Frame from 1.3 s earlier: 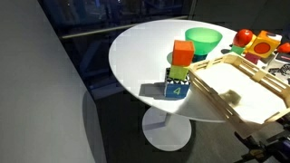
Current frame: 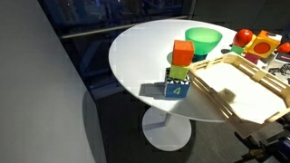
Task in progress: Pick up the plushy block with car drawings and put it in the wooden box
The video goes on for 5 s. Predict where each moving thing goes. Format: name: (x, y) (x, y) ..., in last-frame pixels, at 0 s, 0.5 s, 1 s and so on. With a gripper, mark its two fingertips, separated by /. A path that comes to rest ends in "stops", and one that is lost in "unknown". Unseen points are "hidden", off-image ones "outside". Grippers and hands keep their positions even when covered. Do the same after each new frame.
black robot gripper: outside outside outside outside outside outside outside (264, 21)/(280, 16) (262, 30)/(277, 26) (267, 35)/(278, 30) (262, 37)/(276, 33)

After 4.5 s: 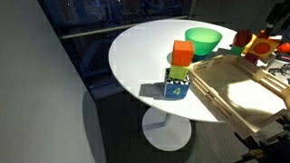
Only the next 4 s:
yellow plush block with red circle: (265, 44) (265, 44) (264, 44) (265, 42) (269, 39) (276, 44) (283, 50) (281, 61) (276, 72)
black robot gripper: (267, 34)/(278, 30) (262, 37)/(276, 33) (263, 38)/(273, 34) (265, 38)/(272, 33) (271, 33)/(276, 29) (280, 38)/(284, 33) outside outside (285, 75)/(288, 66)

